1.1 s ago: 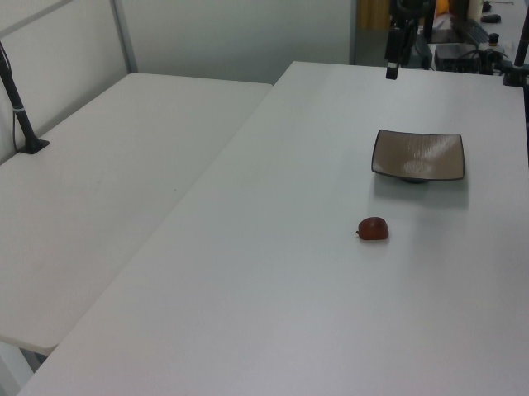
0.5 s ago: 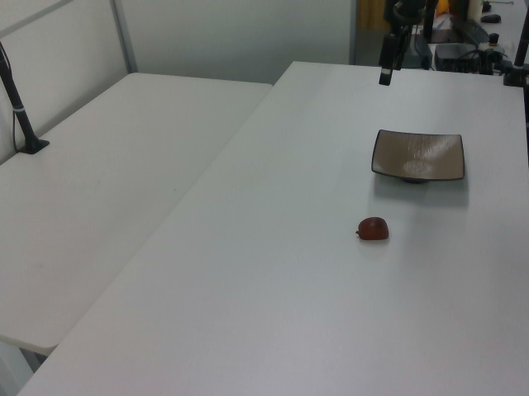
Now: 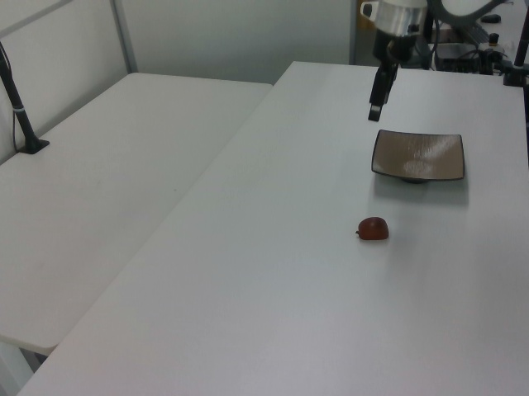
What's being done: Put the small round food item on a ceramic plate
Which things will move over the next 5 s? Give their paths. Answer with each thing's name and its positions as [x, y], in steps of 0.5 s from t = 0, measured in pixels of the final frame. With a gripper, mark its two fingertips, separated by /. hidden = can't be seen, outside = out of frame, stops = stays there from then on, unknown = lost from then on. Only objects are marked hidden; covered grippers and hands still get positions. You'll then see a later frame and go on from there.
small reddish-brown food item: [373, 229] [373, 229] [373, 229] [373, 229] [365, 215] [378, 162] [395, 148] [406, 156] [408, 163] stops
gripper: [382, 106]/[375, 123] [374, 151]/[370, 171] [372, 196]/[372, 220] [377, 227]/[379, 247] [369, 223]/[369, 227] [380, 172]/[380, 176] [397, 153]/[398, 157] [410, 158]/[411, 163] [409, 159]/[412, 173] [402, 144]/[406, 166] [393, 101]/[385, 117]

